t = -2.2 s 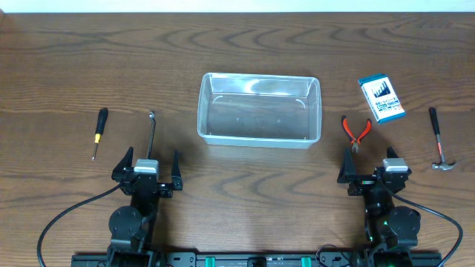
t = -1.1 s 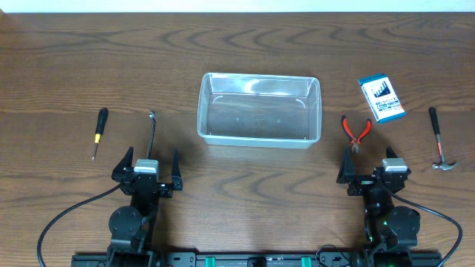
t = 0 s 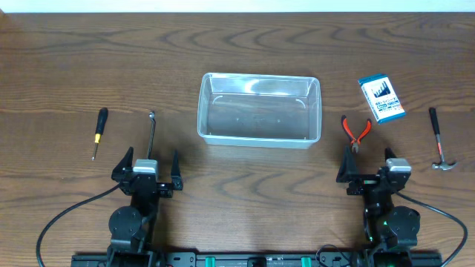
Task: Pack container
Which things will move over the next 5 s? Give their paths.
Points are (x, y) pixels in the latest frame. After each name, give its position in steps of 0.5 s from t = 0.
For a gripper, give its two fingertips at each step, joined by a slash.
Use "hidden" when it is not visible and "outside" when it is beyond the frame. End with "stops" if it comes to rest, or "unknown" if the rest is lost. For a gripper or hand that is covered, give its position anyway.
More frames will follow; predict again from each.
robot's left gripper: (134, 149)/(174, 152) (113, 127)/(160, 126) (122, 123)/(166, 123) (116, 114)/(156, 112) (130, 131)/(163, 130) (133, 133)/(166, 133) (134, 141)/(166, 141) (134, 142)/(165, 142) (141, 143)/(158, 143) (147, 143)/(149, 143) (147, 143)/(148, 143)
robot's right gripper: (347, 148)/(385, 149) (354, 134)/(396, 134) (361, 114)/(406, 114) (369, 120)/(413, 126) stops

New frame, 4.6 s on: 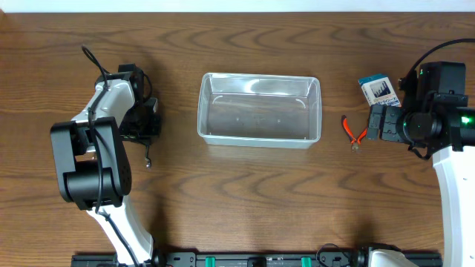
silver wrench: (149, 139) (148, 137) hidden hidden hidden hidden hidden (252, 110) stops
robot's left gripper: (147, 143)/(148, 143) (148, 140)/(148, 140) (218, 80)/(219, 81) (254, 110)/(254, 110) (253, 121)/(253, 123) (247, 114)/(249, 134) (131, 55)/(168, 83) (52, 96)/(93, 101) (83, 124)/(115, 126) (89, 129)/(118, 131) (98, 130)/(109, 131)

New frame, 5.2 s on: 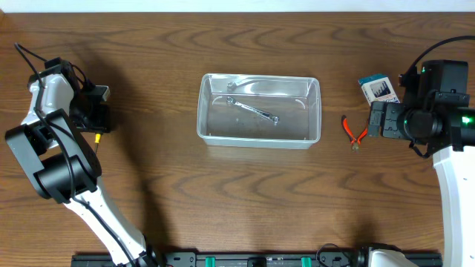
black and yellow screwdriver: (99, 131) (100, 131) (100, 131) (111, 99) hidden hidden (243, 134) stops
robot's left gripper: (99, 130)/(108, 131) (100, 129)/(106, 130) (102, 129)/(105, 129) (136, 71)/(138, 72) (246, 85)/(247, 88) (245, 112)/(245, 122) (243, 100)/(246, 124) (111, 44)/(153, 66) (48, 83)/(92, 80) (60, 93)/(101, 89) (65, 100)/(105, 95)
robot's right gripper: (371, 119)/(416, 124) (371, 121)/(415, 126) (371, 121)/(415, 127) (372, 114)/(416, 119) (372, 116)/(416, 121) (371, 116)/(416, 122) (371, 117)/(416, 122) (384, 120)/(432, 131) (369, 102)/(411, 112) (353, 115)/(389, 123) (354, 127)/(387, 139)

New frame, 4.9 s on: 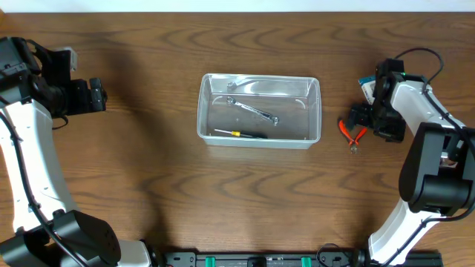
red-handled pliers: (353, 136) (353, 136) (353, 136) (353, 136) (352, 135) (352, 136) (351, 135) (344, 93) (295, 102) (283, 120) (281, 126)
robot's right gripper: (354, 128)/(387, 139) (352, 126)/(383, 141) (350, 126)/(380, 143) (352, 122)/(381, 139) (353, 125)/(379, 140) (360, 136)/(366, 140) (358, 135)/(360, 136) (353, 90)/(355, 90) (288, 94)/(289, 93) (284, 116)/(285, 114) (278, 126)/(294, 106)

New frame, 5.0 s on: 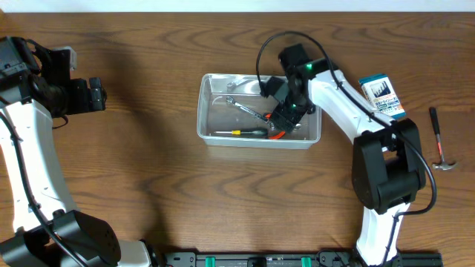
blue and white box: (381, 98) (381, 98) (381, 98) (381, 98) (381, 98) (381, 98) (381, 98) (381, 99) (379, 90) (352, 61) (262, 85)
robot's right gripper: (278, 126)/(294, 106) (369, 55)/(413, 37) (392, 94)/(427, 86) (372, 94)/(404, 83) (369, 100)/(399, 90) (366, 102)/(396, 93) (367, 103)/(396, 95) (371, 102)/(393, 97) (371, 101)/(393, 98) (329, 41)/(353, 25) (263, 100)/(268, 77)

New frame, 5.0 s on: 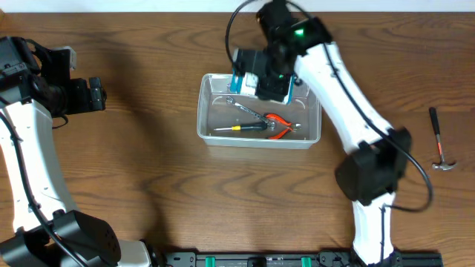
blue and white box: (262, 85) (265, 111) stops
robot's right gripper: (263, 100)/(268, 77) (266, 122)/(270, 102) (266, 128)/(272, 101) (301, 51)/(333, 19) (447, 87)/outside (430, 129)/outside (430, 143)/(474, 153) (425, 142)/(465, 148) (425, 146)/(463, 153) (419, 145)/(454, 151) (426, 145)/(447, 148)

